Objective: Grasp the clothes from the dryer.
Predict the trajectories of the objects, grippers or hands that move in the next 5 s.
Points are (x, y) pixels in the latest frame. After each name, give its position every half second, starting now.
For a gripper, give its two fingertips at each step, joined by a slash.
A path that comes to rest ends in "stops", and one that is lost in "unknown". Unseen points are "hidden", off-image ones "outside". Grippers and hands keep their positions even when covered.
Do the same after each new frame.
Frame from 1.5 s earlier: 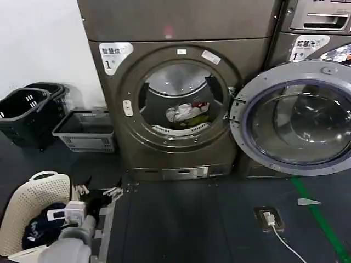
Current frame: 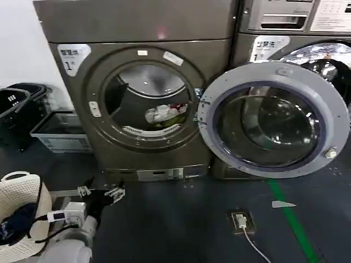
yellow-green garment: (171, 121) (165, 121) (160, 121) (157, 122) (157, 123) (156, 126) (156, 131) (156, 135) (157, 141) (157, 146) (158, 153)

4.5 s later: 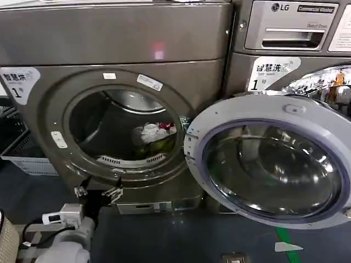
yellow-green garment: (157, 146) (158, 153) (158, 160) (157, 168) (157, 175) (158, 178) stops
robot gripper: (90, 176)/(121, 177) (90, 176)/(120, 177) (90, 176)/(120, 177) (90, 176)/(120, 178) (90, 177)/(120, 179) (93, 173)/(122, 175) (101, 162)/(127, 164) (116, 156)/(138, 167) (132, 154)/(147, 172) (145, 156)/(154, 174) (151, 155)/(158, 173)

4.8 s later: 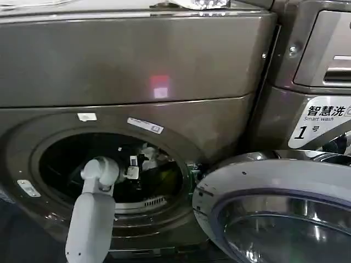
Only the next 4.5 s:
yellow-green garment: (160, 178) (160, 178) (160, 178) (163, 176) (166, 174) (166, 168) (149, 157) (138, 153) (130, 152) (130, 153)
robot gripper: (150, 156)/(157, 173) (153, 155)/(159, 172) (154, 155)/(161, 172) (155, 161)/(160, 169) (157, 165)/(159, 168) (157, 155)/(160, 157) (137, 141)/(141, 143) (123, 138)/(128, 139) (114, 138)/(118, 139) (114, 140)/(118, 140)

